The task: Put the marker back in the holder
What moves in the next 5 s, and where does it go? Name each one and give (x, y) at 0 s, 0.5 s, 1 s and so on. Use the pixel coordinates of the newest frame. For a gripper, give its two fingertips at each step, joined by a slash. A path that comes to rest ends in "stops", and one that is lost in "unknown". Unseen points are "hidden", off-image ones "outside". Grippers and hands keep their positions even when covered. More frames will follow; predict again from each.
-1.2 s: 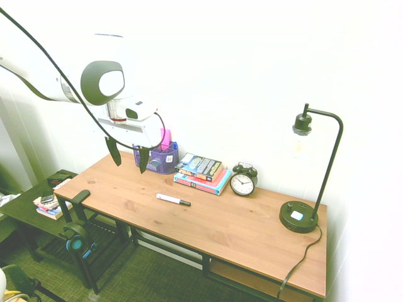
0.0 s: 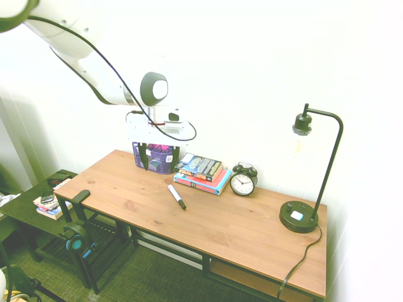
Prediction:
white marker with black cap: (177, 197) (177, 197) (177, 197) (177, 197) (177, 197) (177, 197) (176, 195) (169, 172) (166, 153) (167, 140) (169, 140)
gripper: (173, 172)/(150, 169) (178, 178)/(156, 176) (184, 190)/(163, 189) (187, 193)/(166, 193) (184, 193)/(167, 194) (182, 194)/(170, 194) (178, 193)/(175, 193) (174, 167)/(172, 167) (158, 134)/(156, 133) (170, 128)/(168, 128) (173, 136)/(171, 135)

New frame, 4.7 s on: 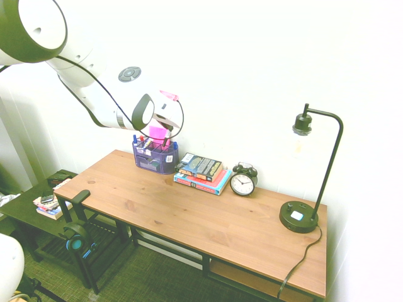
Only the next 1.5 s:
white marker with black cap: (167, 136) (170, 142) (171, 146) (168, 151)
gripper: (171, 129)/(169, 128) (174, 136)/(172, 135) (175, 139)/(173, 138) (177, 139)/(172, 136)

